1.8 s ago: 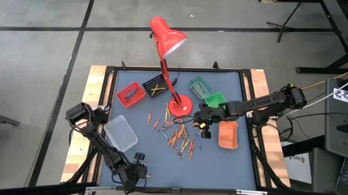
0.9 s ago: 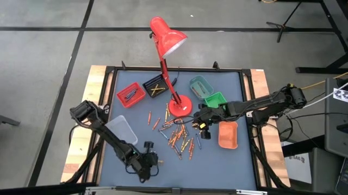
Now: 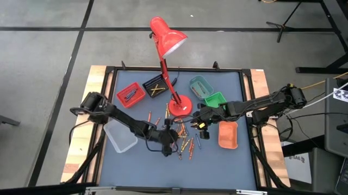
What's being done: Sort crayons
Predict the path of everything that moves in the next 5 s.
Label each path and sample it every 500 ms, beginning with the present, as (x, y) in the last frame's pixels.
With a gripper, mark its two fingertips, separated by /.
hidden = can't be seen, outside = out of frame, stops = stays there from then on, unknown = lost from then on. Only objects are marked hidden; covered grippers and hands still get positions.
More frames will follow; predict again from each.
yellow crayon: (179, 136) (185, 127) (188, 126) (189, 126) (188, 127) (185, 128) (183, 129) stops
robot's left gripper: (180, 136)/(180, 137) (186, 127)/(186, 127) (188, 126)/(188, 127) (190, 126)/(190, 126) (190, 126)/(190, 126) (190, 125)/(190, 127) (189, 124)/(190, 128) (189, 124)/(189, 128) (189, 124)/(189, 128) (189, 124)/(189, 128) (183, 125)/(185, 128)
robot's right gripper: (191, 126)/(191, 123) (191, 126)/(191, 123) (191, 126)/(191, 123) (191, 126)/(191, 123) (191, 125)/(191, 124) (191, 125)/(191, 124) (200, 115)/(200, 114) (219, 104)/(219, 103) (219, 105)/(220, 102) (216, 106)/(217, 102) (209, 107)/(211, 103)

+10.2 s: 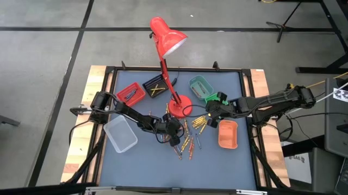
orange crayon: (170, 137) (168, 134) (162, 128) hidden (127, 138) (127, 138) (127, 138) hidden hidden hidden hidden
robot's left gripper: (181, 129)/(181, 130) (182, 128)/(182, 128) (165, 125)/(165, 125) (126, 132)/(126, 132) (119, 132)/(119, 134) (122, 127)/(122, 130) (128, 126)/(129, 130) (129, 127)/(130, 130) (129, 126)/(130, 130) (130, 126)/(130, 130) (134, 124)/(135, 128)
robot's right gripper: (206, 110)/(208, 107) (206, 110)/(208, 107) (203, 111)/(204, 107) (200, 111)/(201, 107) (198, 113)/(199, 109) (196, 118)/(196, 114) (197, 128)/(196, 124) (201, 135)/(199, 131) (202, 135)/(200, 131) (205, 133)/(203, 130) (204, 133)/(203, 130)

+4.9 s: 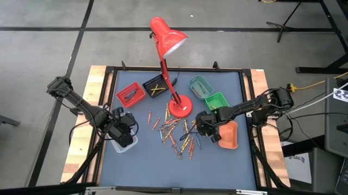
yellow crayon: hidden hidden hidden hidden (205, 129) (204, 129) (202, 129) (202, 124) (205, 112) (208, 106) (209, 105)
robot's left gripper: (132, 125)/(133, 128) (137, 123)/(138, 126) (137, 123)/(138, 126) (137, 123)/(138, 126) (138, 124)/(139, 127) (145, 120)/(146, 124) (149, 117)/(151, 120) (150, 113)/(152, 116) stops
robot's right gripper: (204, 133)/(203, 130) (203, 132)/(202, 131) (200, 129)/(199, 127) (203, 129)/(202, 126) (203, 130)/(202, 128) (203, 129)/(203, 129) (197, 129)/(196, 128) (201, 115)/(200, 114) (213, 104)/(213, 104) (216, 101)/(216, 101) (215, 103)/(216, 100)

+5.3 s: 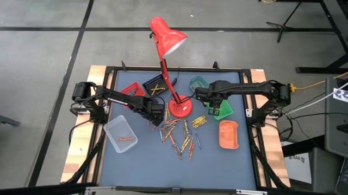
robot's left gripper: (149, 114)/(152, 116) (148, 116)/(151, 117) (149, 117)/(150, 117) (150, 117)/(150, 117) (151, 125)/(151, 125) (139, 138)/(139, 138) (121, 136)/(121, 136) (124, 132)/(125, 135) (125, 133)/(126, 136) (128, 133)/(129, 136) (145, 130)/(146, 133)
robot's right gripper: (215, 103)/(216, 99) (212, 104)/(213, 100) (212, 104)/(213, 100) (208, 114)/(208, 109) (198, 124)/(198, 119) (197, 125)/(197, 120) (197, 126)/(197, 122) (201, 129)/(200, 124) (201, 129)/(200, 125) (201, 131)/(201, 127) (201, 129)/(201, 129)

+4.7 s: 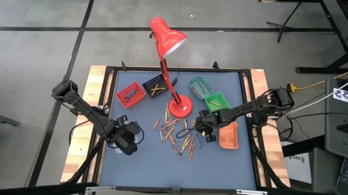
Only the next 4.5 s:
robot's left gripper: (134, 133)/(135, 136) (148, 127)/(150, 130) (152, 116)/(154, 119) (153, 111)/(155, 113) (153, 111)/(155, 113) (156, 117)/(159, 119) (158, 122)/(160, 124) stops
robot's right gripper: (201, 130)/(201, 128) (201, 129)/(201, 129) (198, 129)/(198, 128) (200, 122)/(200, 121) (214, 104)/(214, 103) (219, 103)/(219, 102) (215, 105)/(216, 100) (213, 105)/(215, 101) (203, 118)/(204, 114) (200, 123)/(200, 118)

